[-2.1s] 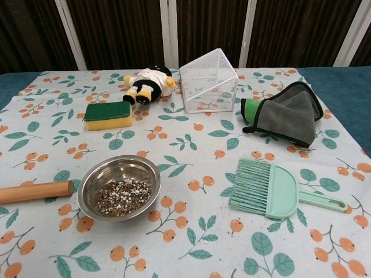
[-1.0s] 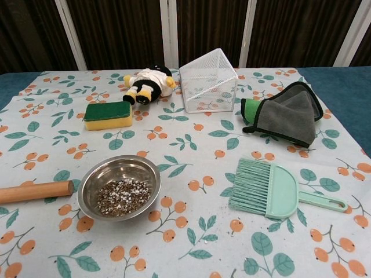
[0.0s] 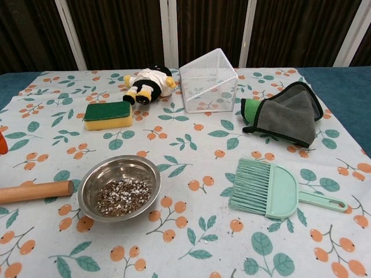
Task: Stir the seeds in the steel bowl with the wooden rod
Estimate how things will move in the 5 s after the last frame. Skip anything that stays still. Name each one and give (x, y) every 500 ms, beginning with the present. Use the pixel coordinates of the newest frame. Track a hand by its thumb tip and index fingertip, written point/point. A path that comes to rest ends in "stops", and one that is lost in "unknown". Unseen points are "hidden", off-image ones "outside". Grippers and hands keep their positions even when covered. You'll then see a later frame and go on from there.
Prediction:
wooden rod: (35, 192) (35, 192) (35, 192) (34, 193) (31, 192) (25, 139) (31, 66) (84, 69) (120, 80) (124, 96) (120, 118)
robot hand with orange fingertips: (0, 182)/(1, 153) (30, 195)/(25, 173) (46, 199)/(38, 183) (51, 201)/(41, 186) (49, 196)/(32, 185) (39, 142)/(19, 133) (50, 54)/(27, 46) (104, 13)/(88, 11) (133, 33)/(118, 33) (135, 56)/(119, 50) (128, 84)/(115, 71)

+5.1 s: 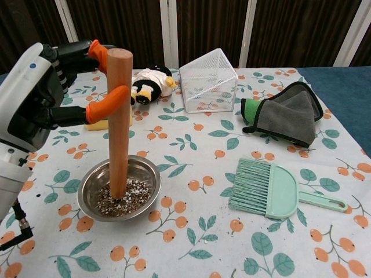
wooden rod: (119, 122) (117, 129) (122, 121) (122, 130) (111, 120) (103, 97) (97, 74) (72, 76) (24, 93) (26, 129) (33, 144)
steel bowl with seeds: (119, 188) (119, 188) (119, 188) (118, 188) (108, 192) (101, 195) stops
robot hand with orange fingertips: (126, 89)/(114, 76) (125, 96)/(113, 82) (131, 90)/(116, 74) (131, 102)/(119, 86) (119, 91)/(106, 74) (110, 62)/(95, 48) (105, 35)/(90, 21) (81, 50)/(67, 35) (33, 103)/(21, 90) (36, 138)/(25, 125) (44, 150)/(41, 135)

